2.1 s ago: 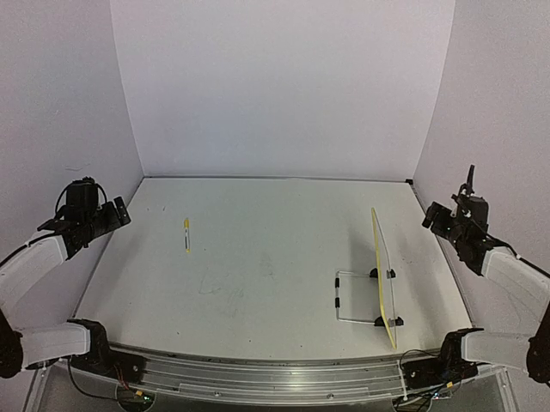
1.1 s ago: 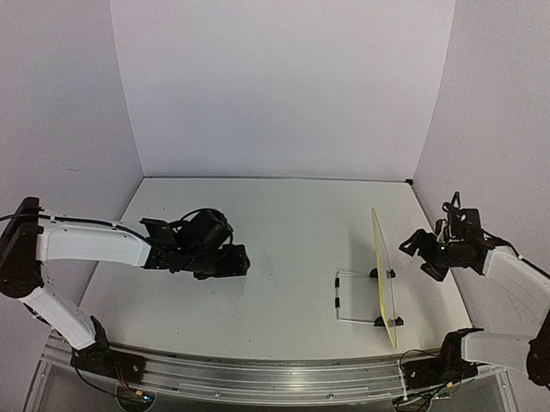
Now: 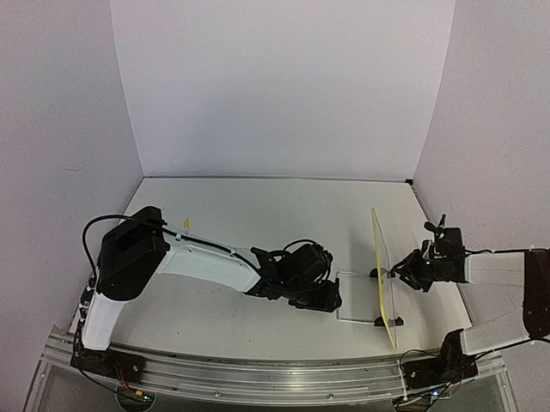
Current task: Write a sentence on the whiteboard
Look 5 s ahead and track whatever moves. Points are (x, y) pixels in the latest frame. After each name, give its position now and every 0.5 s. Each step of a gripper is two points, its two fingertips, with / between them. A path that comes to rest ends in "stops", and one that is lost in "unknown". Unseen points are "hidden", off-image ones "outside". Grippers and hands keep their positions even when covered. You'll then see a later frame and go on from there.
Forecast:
yellow-framed whiteboard on stand: (382, 279) (384, 279) (382, 279) (379, 279) (380, 279) (379, 279) (378, 279) (369, 278) (341, 277) (316, 276) (305, 274)
left gripper: (340, 304)/(338, 280) (340, 304)/(338, 281) (341, 303)/(339, 286) (338, 299)/(339, 284) (329, 297)/(334, 281) (332, 297)/(336, 279) (334, 299)/(337, 280) (327, 303)/(331, 281) (302, 298)/(310, 278) (280, 283)/(286, 267) (269, 261)/(267, 251)
right gripper: (400, 278)/(391, 270) (394, 275)/(389, 270) (393, 274)/(388, 268) (391, 272)/(386, 266) (391, 269)/(386, 263) (401, 267)/(395, 262) (401, 268)/(395, 262) (400, 267)/(394, 262) (381, 271)/(376, 266) (356, 276)/(352, 270) (336, 278)/(332, 272)

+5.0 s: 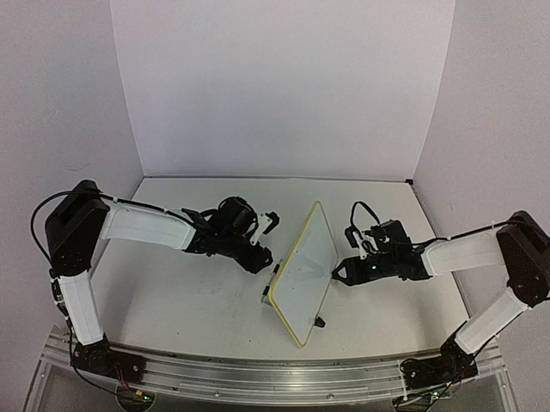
yellow-framed whiteboard on stand: (305, 274) (304, 274) (285, 283) (273, 288) (265, 287) (260, 267) (276, 252) (277, 246) stops
left gripper: (270, 262)/(268, 252) (251, 246)/(246, 234) (233, 234)/(225, 222) (222, 230)/(214, 217) (214, 227)/(208, 214) (207, 225)/(201, 211) (191, 221)/(187, 206) (179, 226)/(175, 209) (181, 235)/(178, 215) (186, 228)/(188, 212) (191, 233)/(179, 233)
right gripper: (336, 278)/(333, 272) (332, 278)/(329, 273) (321, 289)/(317, 285) (313, 297)/(310, 292) (308, 301)/(304, 295) (307, 304)/(298, 297) (309, 311)/(288, 301) (305, 307)/(276, 296) (310, 305)/(291, 293) (334, 288)/(333, 266) (339, 282)/(335, 266)

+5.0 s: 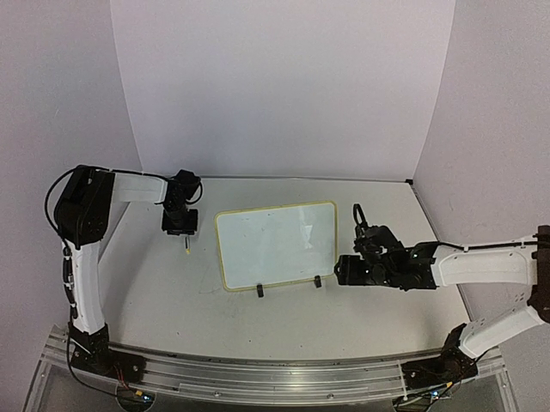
white marker pen: (187, 237) (185, 238) (179, 230) (184, 225) (209, 229) (226, 232) (234, 228) (258, 229) (256, 256) stops
yellow marker cap: hidden hidden hidden hidden hidden (222, 206) (224, 203) (239, 205) (231, 235) stops
left gripper: (191, 233)/(179, 233) (189, 234)/(182, 234) (181, 224)/(177, 222) (185, 218)/(182, 213) (211, 221)/(207, 217) (228, 224)/(223, 220) (231, 221)/(222, 216) (239, 218)/(219, 210) (248, 233)/(232, 226) (239, 233)/(231, 230) (238, 237)/(233, 234)
right gripper: (339, 282)/(335, 266) (342, 280)/(336, 263) (337, 275)/(324, 257) (310, 271)/(292, 251) (259, 270)/(241, 250) (228, 267)/(214, 251) (237, 253)/(230, 246) (262, 253)/(260, 249) (265, 280)/(262, 275) stops

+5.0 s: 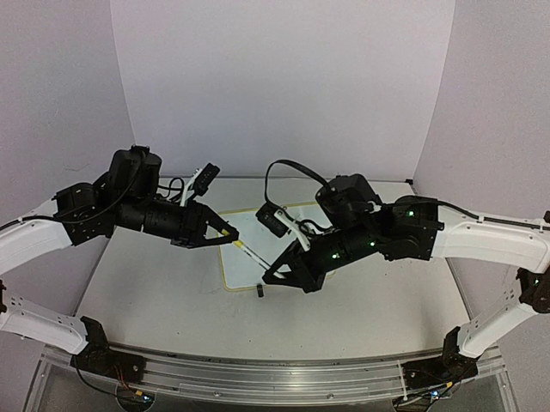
white marker pen: (256, 258) (256, 251) (255, 229) (257, 218) (256, 216) (256, 217) (256, 221) stops
yellow marker cap: (232, 239) (232, 234) (227, 218) (227, 208) (225, 206) (225, 207) (226, 212) stops
left gripper: (238, 237)/(233, 234) (236, 231)/(232, 229) (230, 215)/(226, 213) (229, 207)/(226, 203) (227, 205)/(224, 201) (227, 206)/(224, 202) (229, 210)/(226, 207) stops
right gripper: (266, 282)/(263, 277) (267, 278)/(270, 271) (269, 257)/(289, 246) (262, 230)/(272, 226) (255, 221)/(259, 217) (253, 220)/(256, 215) (252, 221)/(255, 217) (249, 226)/(252, 221) stops

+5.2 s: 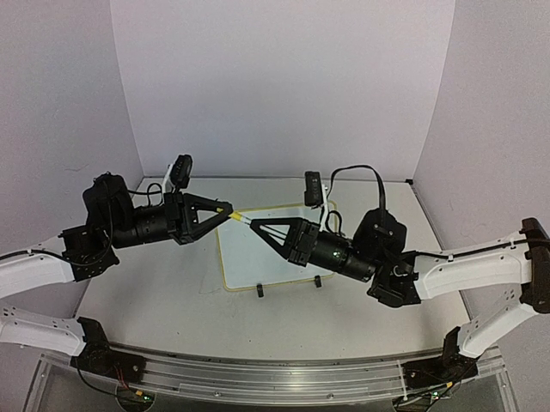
white marker pen: (257, 225) (298, 233) (321, 222) (311, 240) (308, 244) (309, 244) (304, 243) (289, 246) (276, 239) (264, 229) (255, 224)
yellow marker cap: (229, 214) (183, 185) (180, 224) (186, 276) (193, 283) (200, 282) stops
left gripper: (232, 211)/(229, 208) (186, 184)/(182, 180) (183, 223)/(181, 220) (185, 276)/(190, 273) (185, 282)/(197, 279) (174, 266)/(198, 263) (185, 240)/(202, 236) (215, 225)/(212, 219) (220, 228)/(219, 223) stops
right gripper: (249, 226)/(253, 221) (292, 233)/(294, 230) (315, 222)/(318, 219) (307, 241)/(309, 238) (304, 246)/(306, 242) (306, 246)/(308, 242) (300, 245)/(303, 241) (287, 247)/(289, 244) (272, 241)/(274, 238) (260, 231)/(262, 228) (250, 226)/(252, 223)

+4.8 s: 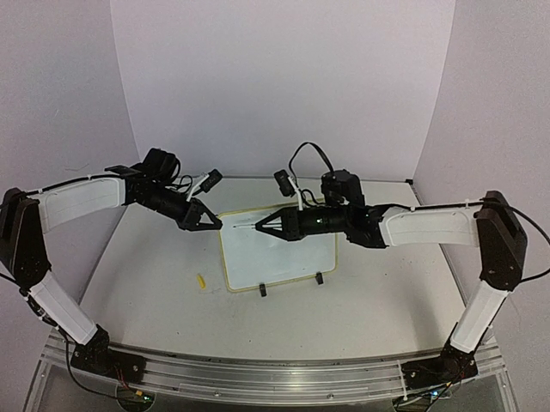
white marker pen: (259, 226) (249, 222) (248, 220) (248, 224) (252, 232) (254, 227) (255, 226) (251, 229) (255, 230) (258, 232) (259, 227)
right gripper: (254, 227)/(256, 224) (245, 224)/(247, 220) (244, 221)/(246, 218) (244, 225)/(246, 222) (249, 234)/(251, 230) (251, 229)/(253, 226) (251, 228)/(252, 224) (247, 230)/(249, 227) (250, 232)/(252, 228) (254, 233)/(256, 229) (254, 228)/(256, 225)

